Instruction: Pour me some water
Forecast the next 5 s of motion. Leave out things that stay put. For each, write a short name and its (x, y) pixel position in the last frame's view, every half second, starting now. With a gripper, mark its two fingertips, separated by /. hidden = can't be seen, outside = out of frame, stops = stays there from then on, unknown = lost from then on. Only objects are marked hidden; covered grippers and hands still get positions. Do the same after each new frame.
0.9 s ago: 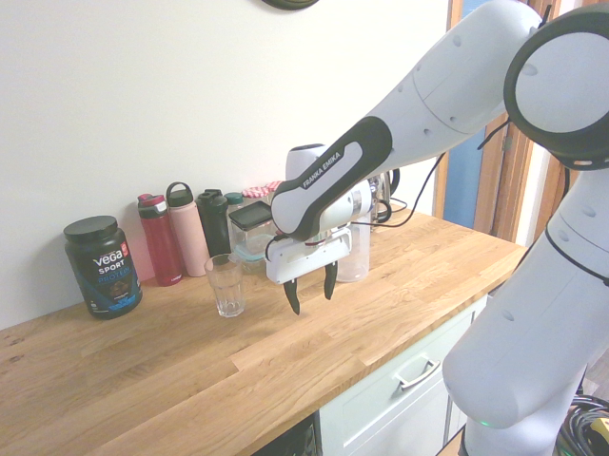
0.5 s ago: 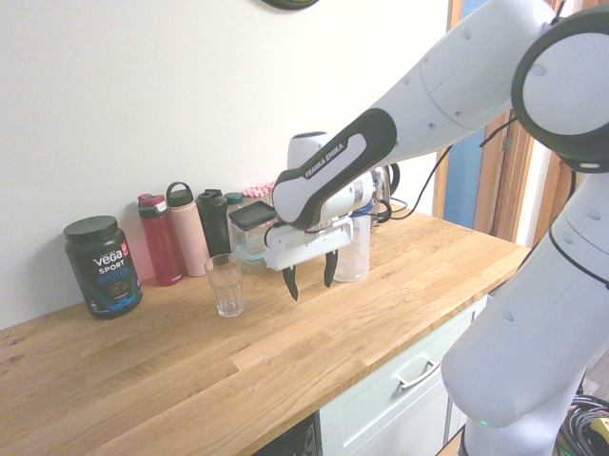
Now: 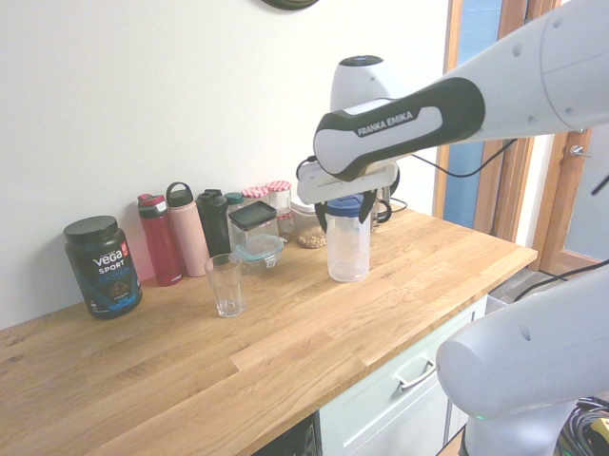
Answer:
clear pitcher with blue lid: (348, 238) (348, 238) (348, 238) (348, 238) (346, 237) (337, 232) (306, 226) (274, 244) (270, 252) (273, 241) (277, 234)
white gripper with black fingers: (325, 233)/(362, 223) (344, 240)/(379, 231) (339, 247)/(369, 238) (345, 242)/(366, 235) (350, 239)/(358, 234) (347, 233)/(353, 229) (323, 219)/(328, 215) (291, 228)/(296, 222) (282, 232)/(286, 227) (278, 221)/(282, 217) (281, 214)/(286, 209)

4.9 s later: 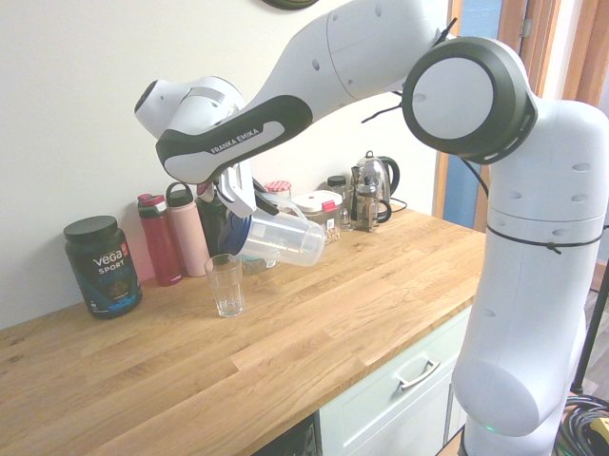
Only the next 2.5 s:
clear pitcher with blue lid: (272, 236) (292, 230) (312, 224) (328, 222) (336, 228) (344, 234)
white gripper with black fingers: (275, 215)/(280, 210) (299, 211)/(304, 207) (324, 208)/(328, 204) (342, 210)/(348, 204) (349, 220)/(358, 214) (356, 231)/(367, 223)

